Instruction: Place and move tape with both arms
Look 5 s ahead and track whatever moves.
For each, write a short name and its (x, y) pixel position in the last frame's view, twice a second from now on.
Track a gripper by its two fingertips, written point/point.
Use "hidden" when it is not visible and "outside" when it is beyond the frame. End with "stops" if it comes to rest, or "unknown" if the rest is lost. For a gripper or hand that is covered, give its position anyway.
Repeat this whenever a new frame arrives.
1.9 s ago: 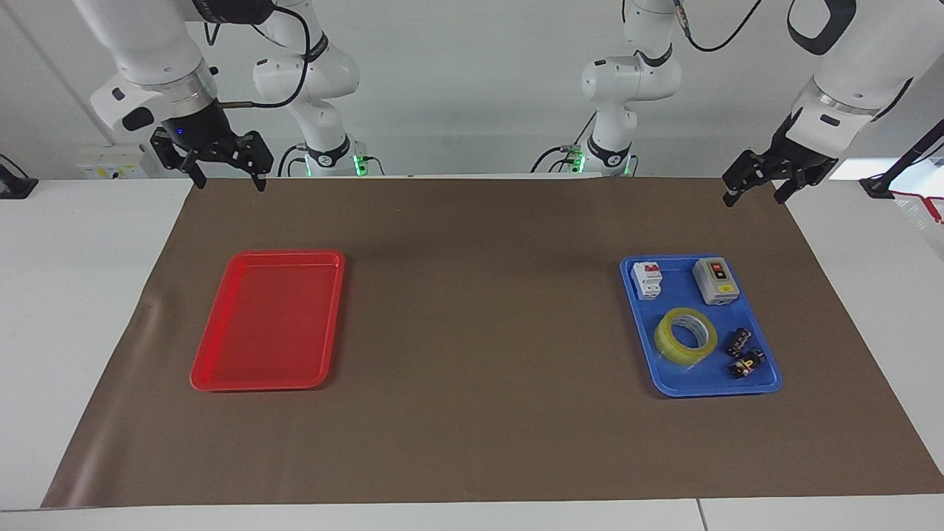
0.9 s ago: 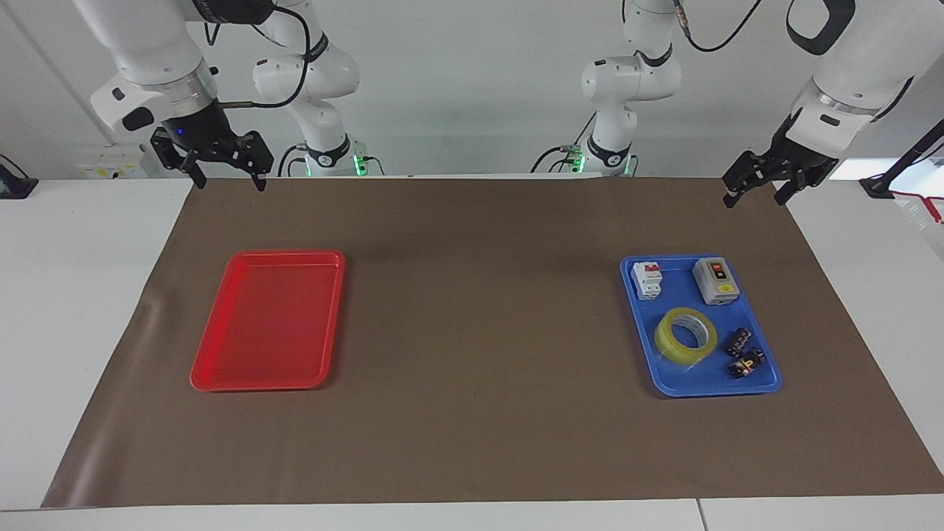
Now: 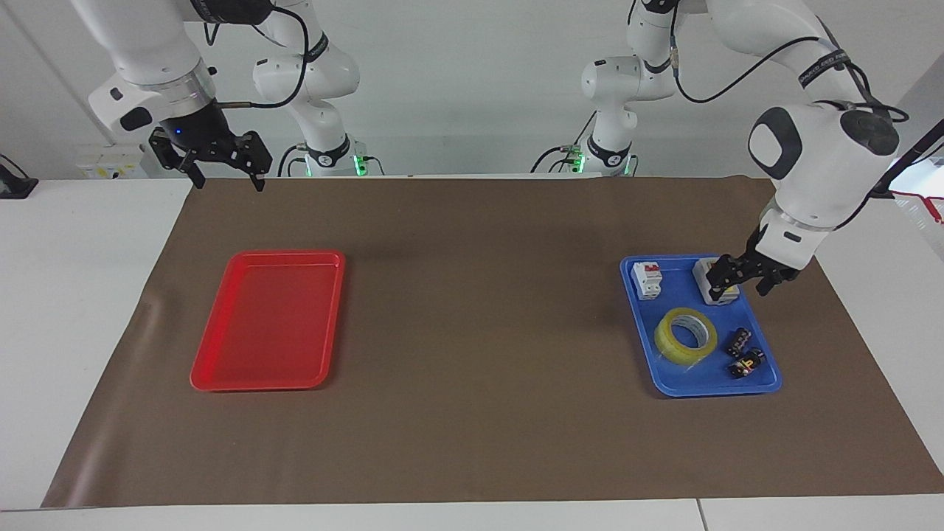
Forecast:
yellow tape roll: (684, 336) (684, 336) (684, 336) (683, 334) (680, 319) (599, 311) (523, 313) (491, 314) stops
robot's left gripper: (718, 296)/(762, 291) (713, 327)/(752, 320) (699, 331)/(734, 325) (699, 331)/(710, 329) (712, 314)/(721, 312) (612, 309)/(621, 306) (521, 305)/(530, 302) (504, 310)/(515, 307) (506, 308)/(544, 297) (581, 295)/(622, 284) (659, 256)/(703, 249)
robot's right gripper: (202, 183)/(258, 186) (202, 183)/(257, 186) (200, 183)/(256, 186) (200, 183)/(256, 186) (200, 183)/(256, 186) (200, 183)/(256, 186) (200, 183)/(256, 186) (200, 183)/(256, 186) (209, 190)/(265, 192) (315, 249)/(367, 242) (407, 288)/(451, 281)

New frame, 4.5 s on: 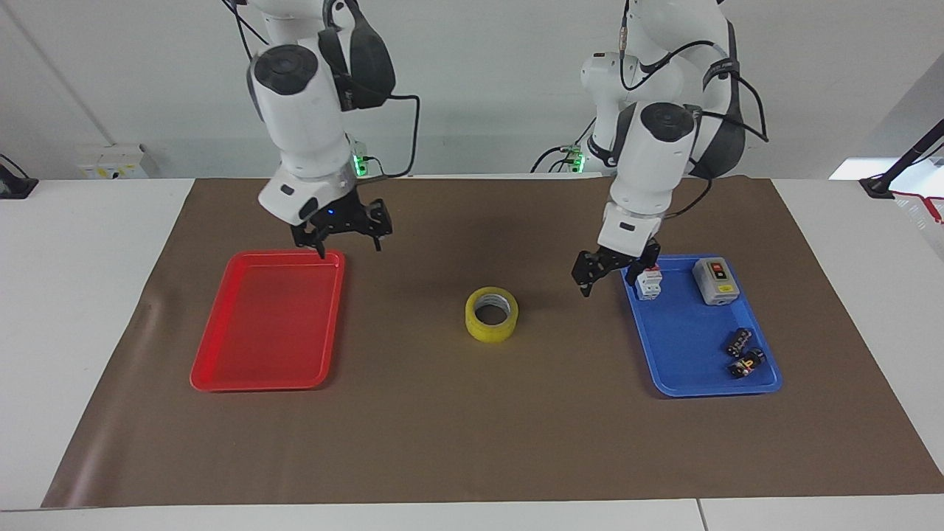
yellow tape roll: (491, 314) (491, 314) (491, 314) (491, 314) (491, 314) (487, 312) (454, 305) (343, 297) (273, 297) stops
robot's left gripper: (588, 292)/(629, 282) (663, 253)/(708, 246) (699, 227)/(746, 221) (715, 225)/(762, 219) (720, 222)/(769, 218) (720, 222)/(768, 218) (720, 214)/(769, 210) (729, 210)/(777, 207) stops
robot's right gripper: (325, 255)/(376, 248) (412, 289)/(456, 282) (453, 311)/(494, 302) (455, 321)/(493, 312) (465, 323)/(483, 319) (467, 323)/(476, 321) (425, 319)/(436, 318) (301, 308)/(313, 305) (240, 317)/(251, 313) (250, 314)/(261, 310) (252, 319)/(262, 315)

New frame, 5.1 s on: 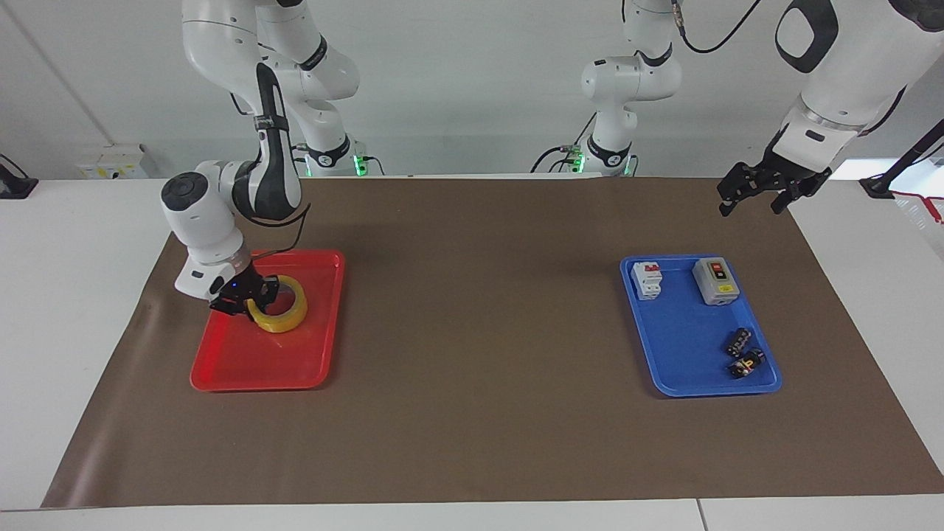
robot's right gripper: (252, 319)/(263, 316) (237, 318)/(281, 305) (245, 290)/(295, 288) (195, 222)/(246, 227) (184, 175)/(240, 179) stops

